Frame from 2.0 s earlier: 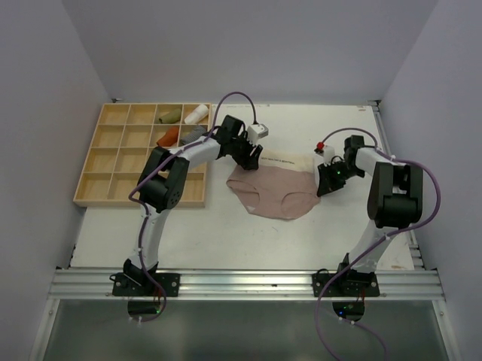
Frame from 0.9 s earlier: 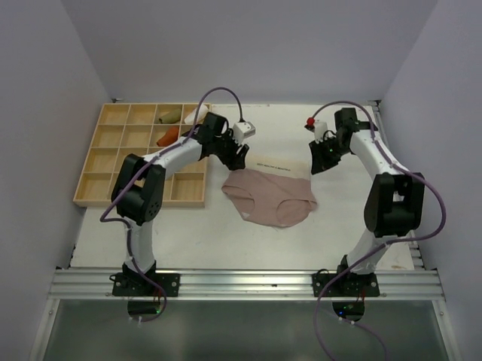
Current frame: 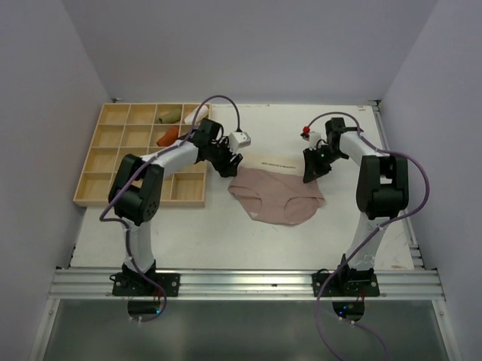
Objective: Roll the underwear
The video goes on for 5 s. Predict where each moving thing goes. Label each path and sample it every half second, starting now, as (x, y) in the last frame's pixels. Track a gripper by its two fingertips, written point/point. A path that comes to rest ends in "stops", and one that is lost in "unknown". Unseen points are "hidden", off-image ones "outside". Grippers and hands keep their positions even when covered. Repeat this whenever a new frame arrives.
pink underwear with cream waistband: (276, 189) (276, 189) (276, 189) (276, 193) (277, 197) (278, 198) (278, 203) stops
robot's left gripper: (231, 165)/(237, 175) (256, 198)/(258, 211) (255, 209)/(257, 222) (254, 226)/(252, 239) (273, 195)/(272, 207) (289, 226)/(288, 234) (291, 224)/(288, 240) (256, 137)/(267, 157) (248, 133)/(261, 152) (243, 145)/(256, 163) (241, 147)/(254, 165)
robot's right gripper: (304, 181)/(305, 181) (286, 162)/(288, 162) (272, 169)/(273, 169) (273, 170)/(274, 170) (277, 169)/(278, 169) (290, 181)/(290, 181) (288, 178)/(291, 178) (323, 170)/(345, 154) (326, 214)/(330, 210) (319, 222)/(323, 219) (320, 219)/(326, 216)

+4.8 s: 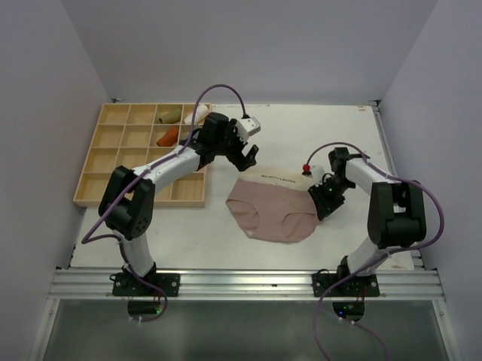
pink underwear with cream waistband: (276, 205) (276, 205) (278, 205) (283, 206) (287, 206) (279, 203) (276, 204) (278, 207) (281, 211) stops
robot's left gripper: (242, 145)/(255, 163) (241, 148)/(254, 165) (232, 150)/(247, 168) (235, 177)/(241, 189) (242, 195)/(247, 202) (239, 161)/(248, 174) (238, 175)/(246, 187) (237, 168)/(246, 180) (242, 177)/(248, 190) (246, 171)/(253, 183) (251, 160)/(258, 171)
robot's right gripper: (319, 219)/(324, 215) (320, 218)/(320, 218) (330, 217)/(333, 214) (316, 181)/(320, 177) (309, 188)/(311, 186) (309, 199)/(312, 197) (318, 222)/(320, 221) (324, 230)/(326, 228) (318, 224)/(320, 222) (304, 233)/(306, 230) (300, 176)/(307, 169)

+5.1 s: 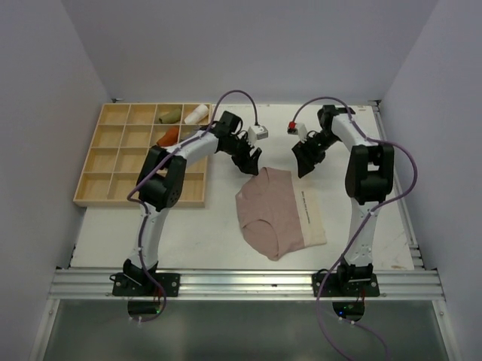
pink underwear with cream waistband: (280, 213) (280, 213) (282, 205) (283, 202) (278, 198) (269, 193) (260, 188) (260, 194) (261, 203) (263, 211) (266, 208)
robot's left gripper: (251, 163)/(258, 173) (256, 175)/(260, 179) (252, 159)/(252, 159) (246, 162)/(251, 165) (257, 174)/(258, 174) (247, 149)/(247, 149) (246, 152)/(246, 152) (236, 185)/(236, 185) (231, 201)/(231, 201) (231, 210)/(233, 214) (240, 203)/(241, 209)
robot's right gripper: (299, 176)/(305, 169) (299, 175)/(301, 171) (297, 165)/(297, 165) (296, 165)/(296, 165) (296, 166)/(296, 166) (295, 157)/(295, 157) (295, 154)/(295, 154) (293, 184)/(293, 184) (289, 205)/(289, 205) (292, 222)/(292, 219) (284, 205)/(285, 203)

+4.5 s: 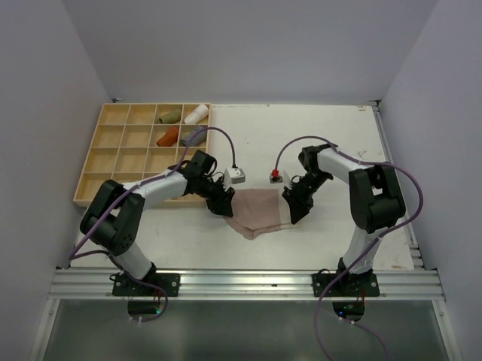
pink underwear with cream waistband: (263, 211) (266, 208) (268, 206) (270, 206) (270, 206) (268, 205) (267, 204) stops
robot's left gripper: (231, 210)/(233, 215) (240, 203)/(241, 208) (236, 187)/(239, 193) (238, 182)/(239, 183) (232, 204)/(234, 206) (238, 173)/(242, 180) (247, 185)/(250, 194) (274, 202)/(276, 209) (284, 204)/(286, 209) (281, 204)/(283, 207) (283, 205)/(283, 205)
robot's right gripper: (292, 223)/(293, 219) (284, 204)/(285, 203) (288, 204)/(291, 203) (287, 191)/(293, 188) (285, 189)/(290, 188) (288, 180)/(292, 178) (290, 201)/(294, 201) (304, 185)/(308, 185) (303, 208)/(304, 209) stops

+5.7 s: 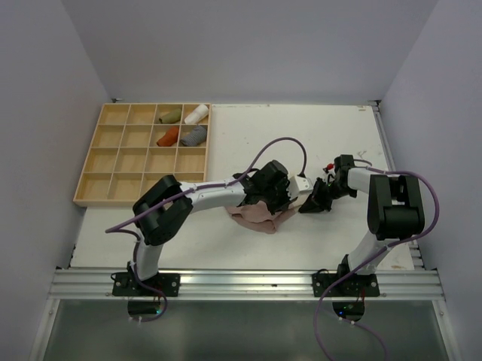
pink underwear with cream waistband: (266, 204) (266, 205) (270, 203) (274, 202) (276, 201) (275, 201) (275, 202) (273, 202) (272, 201) (272, 201) (270, 206)
robot's left gripper: (287, 210)/(287, 210) (287, 219)/(288, 221) (276, 195)/(279, 208) (243, 201)/(247, 207) (253, 184)/(256, 193) (240, 175)/(244, 183) (236, 175)/(239, 184) (252, 168)/(253, 181) (265, 212)/(265, 225) (264, 220)/(264, 223) (262, 228)/(262, 228)
robot's right gripper: (300, 210)/(301, 211) (302, 211)/(303, 212) (297, 181)/(300, 181) (290, 205)/(292, 205) (283, 198)/(286, 197) (290, 189)/(294, 187) (296, 195)/(299, 193) (285, 186)/(287, 185) (281, 209)/(283, 209) (283, 208)/(286, 208) (284, 185)/(287, 183)

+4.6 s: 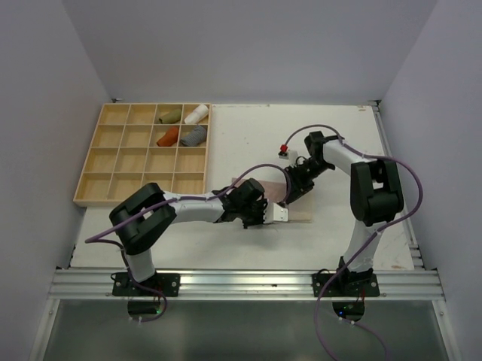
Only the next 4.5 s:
robot's left gripper: (263, 222)/(263, 222) (264, 227)/(264, 227) (265, 205)/(265, 205) (263, 187)/(263, 187) (261, 187)/(261, 187) (258, 181)/(259, 185) (252, 152)/(257, 164) (238, 188)/(240, 192) (256, 176)/(258, 181) (234, 126)/(249, 142)
robot's right gripper: (287, 202)/(290, 200) (281, 182)/(285, 180) (281, 190)/(284, 189) (280, 188)/(284, 186) (280, 178)/(283, 176) (280, 187)/(282, 186) (285, 194)/(286, 193) (290, 218)/(290, 218) (297, 194)/(302, 193) (268, 193)/(271, 193)

